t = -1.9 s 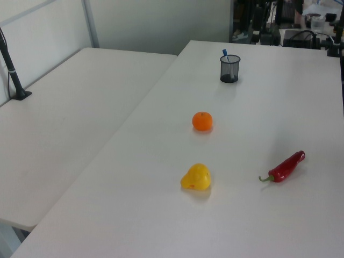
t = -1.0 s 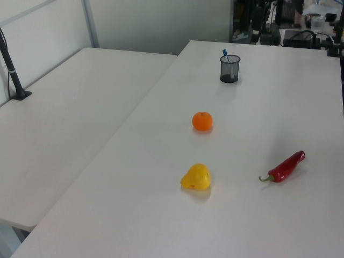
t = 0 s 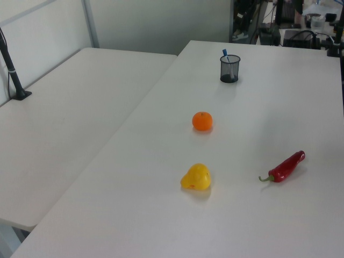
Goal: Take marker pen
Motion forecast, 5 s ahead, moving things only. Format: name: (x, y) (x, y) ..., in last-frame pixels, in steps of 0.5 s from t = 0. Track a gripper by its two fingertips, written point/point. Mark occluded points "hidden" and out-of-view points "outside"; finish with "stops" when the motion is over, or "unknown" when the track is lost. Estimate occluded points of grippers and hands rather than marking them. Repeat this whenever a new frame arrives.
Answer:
blue and white marker pen: (229, 64) (229, 64) (229, 64) (229, 64) (229, 64) (229, 64) (229, 64) (229, 64) (230, 64) (230, 53) (231, 30)
gripper: (247, 17)/(238, 24) (242, 4)/(230, 11) (242, 7)/(229, 14) (236, 27)/(225, 32) (233, 34)/(222, 39) (232, 41)/(222, 46) (231, 47)/(221, 53) (232, 50)/(222, 55) (227, 52)/(224, 54) (225, 45)/(222, 47) (228, 18)/(225, 19)

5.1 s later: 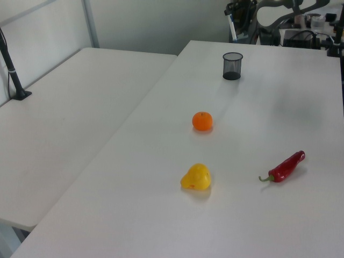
blue and white marker pen: (232, 25) (231, 22) (231, 41) (233, 69) (235, 98) (233, 121) (232, 138) (231, 142) (229, 147) stops
gripper: (229, 13)/(226, 14) (227, 8)/(224, 9) (223, 27)/(220, 28) (221, 59)/(219, 61) (220, 91)/(218, 92) (219, 116)/(217, 118) (217, 133)/(216, 135) (217, 137)/(215, 139) (216, 136)/(212, 142) (219, 130)/(210, 141) (224, 108)/(216, 118)

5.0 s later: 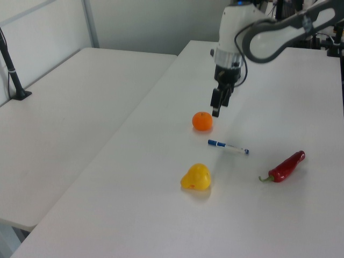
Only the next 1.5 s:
gripper: (224, 110)/(215, 120) (249, 70)/(239, 79) (279, 42)/(267, 49) (273, 35)/(262, 41)

